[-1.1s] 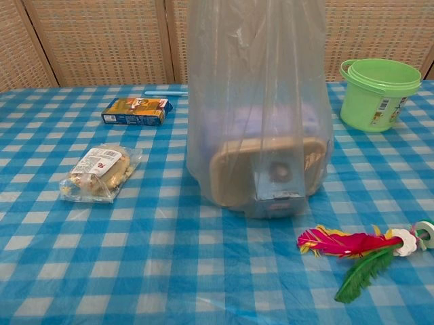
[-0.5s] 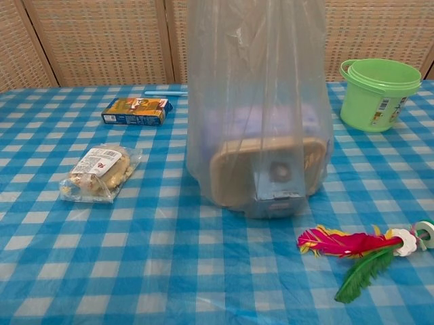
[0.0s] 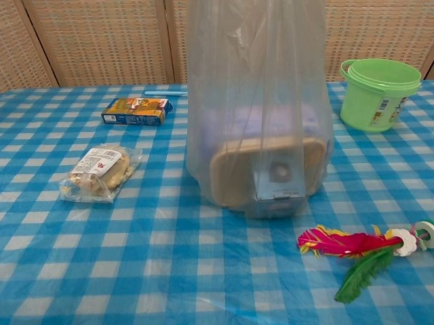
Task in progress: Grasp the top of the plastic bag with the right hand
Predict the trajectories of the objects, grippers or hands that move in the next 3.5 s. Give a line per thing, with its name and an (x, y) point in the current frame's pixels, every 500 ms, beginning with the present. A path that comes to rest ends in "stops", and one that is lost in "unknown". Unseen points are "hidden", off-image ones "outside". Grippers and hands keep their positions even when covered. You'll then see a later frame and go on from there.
translucent plastic bag: (259, 106) (259, 106) (258, 107) (252, 104) (248, 102) (237, 102) (231, 106) (227, 110)
beige rectangular container: (267, 171) (267, 171) (266, 170) (261, 168) (255, 164) (241, 167) (243, 172) (244, 172)
light blue carton: (279, 184) (279, 184) (278, 183) (271, 179) (264, 174) (250, 178) (258, 182) (263, 183)
purple package: (267, 135) (267, 135) (266, 135) (262, 134) (258, 133) (243, 134) (231, 135) (225, 136)

